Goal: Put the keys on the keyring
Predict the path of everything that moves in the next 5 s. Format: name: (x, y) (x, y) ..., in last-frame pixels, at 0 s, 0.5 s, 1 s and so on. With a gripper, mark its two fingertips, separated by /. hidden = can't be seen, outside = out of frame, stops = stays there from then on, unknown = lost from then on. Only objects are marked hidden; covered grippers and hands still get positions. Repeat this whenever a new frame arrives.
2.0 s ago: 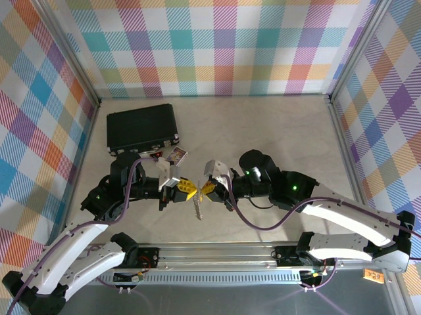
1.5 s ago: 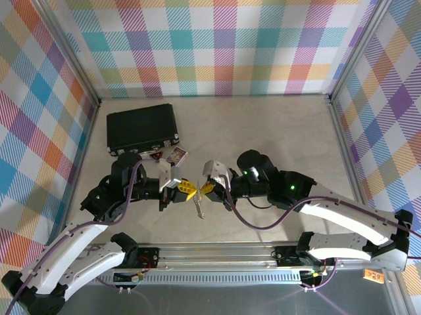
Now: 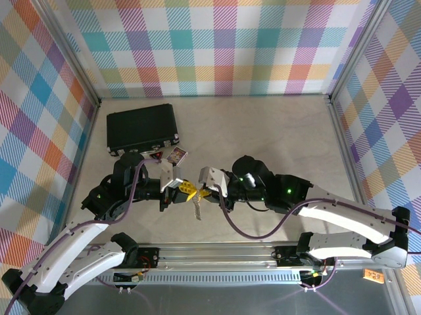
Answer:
metal keyring plate with rings: (197, 200) (198, 196) (198, 192) (199, 189) (203, 184) (201, 192) (201, 193) (206, 192) (213, 189) (217, 195) (217, 201)
small key: (202, 193) (201, 190) (200, 186) (199, 183) (205, 181) (204, 185) (204, 183) (208, 182) (215, 182) (217, 188) (218, 195)
robot's left gripper: (196, 191)/(196, 191) (197, 189)/(197, 189) (196, 187)/(196, 187) (195, 175)/(195, 175) (199, 172)/(199, 172) (200, 177)/(200, 177) (201, 179)/(201, 179) (201, 179)/(201, 180) (194, 162)/(201, 186) (186, 172)/(197, 193) (194, 185)/(198, 214)
robot's right gripper: (201, 193)/(201, 193) (201, 192)/(201, 192) (207, 196)/(209, 187) (206, 195)/(211, 179) (206, 189)/(211, 175) (204, 185)/(208, 175) (203, 181)/(205, 178) (204, 180)/(204, 180) (213, 180)/(213, 180) (219, 185)/(219, 185) (218, 194)/(219, 194)

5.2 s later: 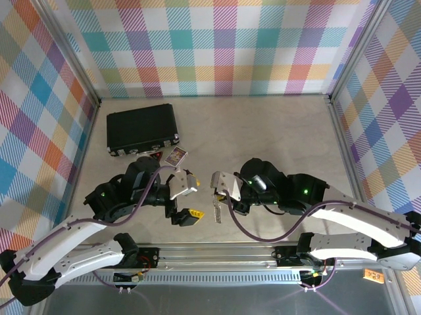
metal keyring plate with rings: (216, 204) (222, 198) (222, 199) (222, 201) (222, 201) (224, 201) (224, 204) (224, 203) (225, 204) (223, 204) (222, 203)
small key: (218, 198) (224, 192) (225, 193) (225, 194) (226, 195) (227, 194) (231, 191) (235, 193) (232, 194) (230, 193) (228, 194)
robot's left gripper: (199, 185)/(203, 213) (213, 187)/(218, 209) (219, 190)/(220, 198) (220, 190)/(221, 197) (221, 194)/(221, 195) (222, 194)/(222, 194) (224, 194)/(224, 194) (224, 194)/(224, 194) (224, 195)/(224, 196) (223, 193)/(224, 195) (220, 190)/(221, 194)
robot's right gripper: (218, 195)/(218, 195) (225, 191)/(225, 191) (225, 196)/(225, 195) (225, 195)/(225, 195) (224, 194)/(224, 194) (225, 194)/(226, 192) (226, 195)/(227, 188) (227, 200)/(228, 190) (227, 195)/(228, 194) stops

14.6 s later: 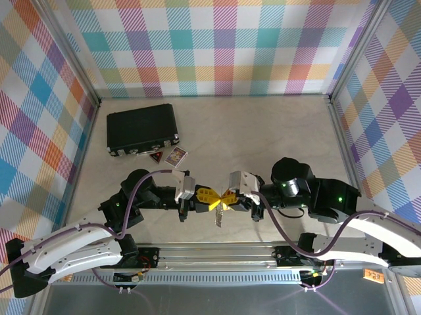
robot's left gripper: (220, 199)/(220, 199) (217, 188)/(218, 194) (217, 194)/(217, 194) (218, 193)/(218, 193) (220, 195)/(220, 196) (217, 190)/(218, 194) (217, 195)/(217, 195) (219, 193)/(219, 193) (218, 189)/(219, 196) (217, 188)/(218, 194) (218, 194)/(218, 194)

